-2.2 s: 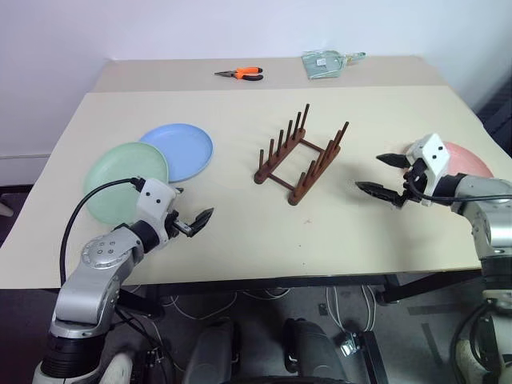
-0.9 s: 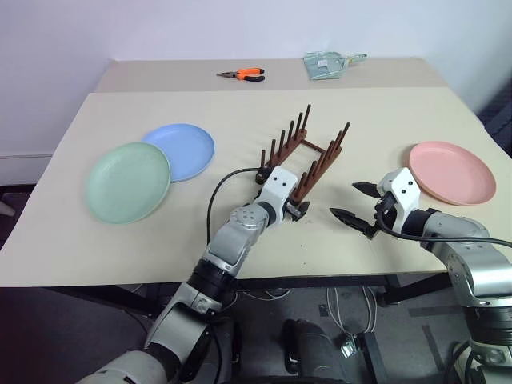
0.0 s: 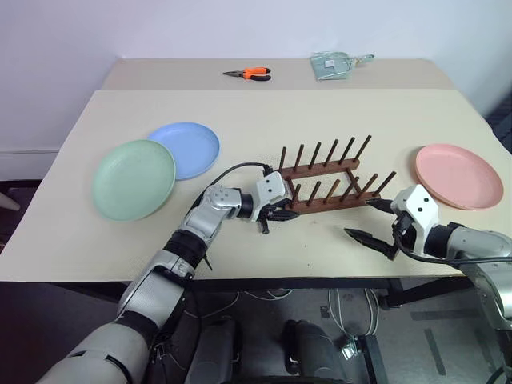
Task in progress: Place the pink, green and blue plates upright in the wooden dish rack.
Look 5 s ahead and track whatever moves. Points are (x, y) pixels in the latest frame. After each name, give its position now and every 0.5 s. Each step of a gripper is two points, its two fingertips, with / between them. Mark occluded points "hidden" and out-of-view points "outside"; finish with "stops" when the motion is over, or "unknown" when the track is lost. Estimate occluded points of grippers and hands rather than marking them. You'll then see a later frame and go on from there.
wooden dish rack: (330, 179) (330, 173) (325, 160) (322, 155) stops
pink plate: (451, 173) (451, 173) (451, 173) (450, 172) (450, 166) (454, 130) (410, 100) (382, 89) (378, 108) (374, 126) (376, 127)
left gripper: (300, 214)/(291, 200) (299, 206)/(292, 192) (294, 188)/(287, 180) (291, 190)/(286, 185) (288, 208)/(284, 201) (275, 205)/(271, 198) (270, 203)/(266, 197) (240, 196)/(233, 192) (174, 183)/(158, 182) (107, 170)/(83, 173) (112, 202)/(105, 211)
right gripper: (344, 229)/(366, 201) (353, 214)/(370, 193) (360, 195)/(370, 181) (383, 189)/(391, 178) (424, 189)/(432, 178) (429, 154)/(434, 146) (405, 104)/(409, 100) (374, 86)/(379, 80) (333, 116)/(342, 99) (293, 146)/(305, 118) (268, 195)/(272, 169)

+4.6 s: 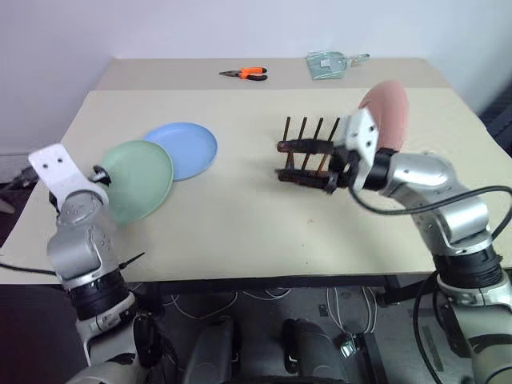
green plate: (128, 182) (132, 180) (173, 132) (218, 118) (262, 114) (298, 97) (321, 104) (335, 110) (335, 116) (335, 123) (335, 126)
blue plate: (175, 153) (175, 153) (175, 153) (175, 153) (175, 153) (167, 153) (167, 153) (169, 152) (176, 151) (184, 149) (198, 142)
left gripper: (107, 179)/(86, 187) (114, 208)/(110, 217) (132, 145)/(133, 156) (150, 95)/(149, 110) (167, 50)/(164, 68) (165, 98)/(154, 103) (217, 149)/(200, 143) (242, 180)/(222, 168) (210, 171)/(197, 166) (177, 163)/(171, 165) (164, 148)/(164, 155)
right gripper: (275, 171)/(278, 146) (266, 201)/(270, 175) (264, 197)/(270, 155) (266, 177)/(269, 148) (269, 153)/(266, 145) (300, 121)/(303, 115) (319, 111)/(323, 107) (325, 110)/(330, 106) (299, 139)/(305, 125) (272, 167)/(280, 145) (256, 181)/(264, 155)

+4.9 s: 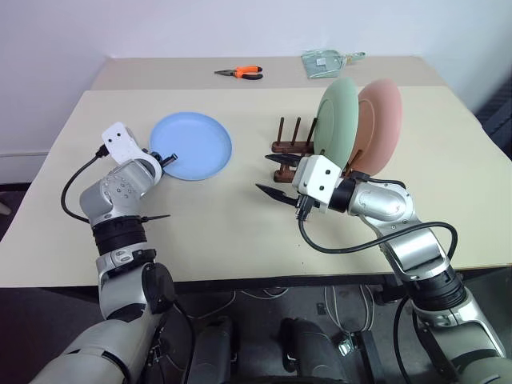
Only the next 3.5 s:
blue plate: (190, 146) (230, 124) (255, 109) (278, 99) (301, 90) (297, 94) (292, 114) (292, 127)
left gripper: (158, 153)/(158, 160) (189, 127)/(189, 136) (204, 112)/(202, 121) (199, 125)/(189, 129) (194, 138)/(175, 138) (200, 145)/(179, 144) (208, 150)/(186, 148) (208, 184)/(182, 172)
right gripper: (255, 184)/(265, 156) (259, 170)/(261, 151) (261, 151)/(258, 145) (277, 117)/(278, 113) (294, 82)/(298, 81) (290, 85)/(295, 84) (283, 85)/(307, 81) (340, 141)/(369, 124)

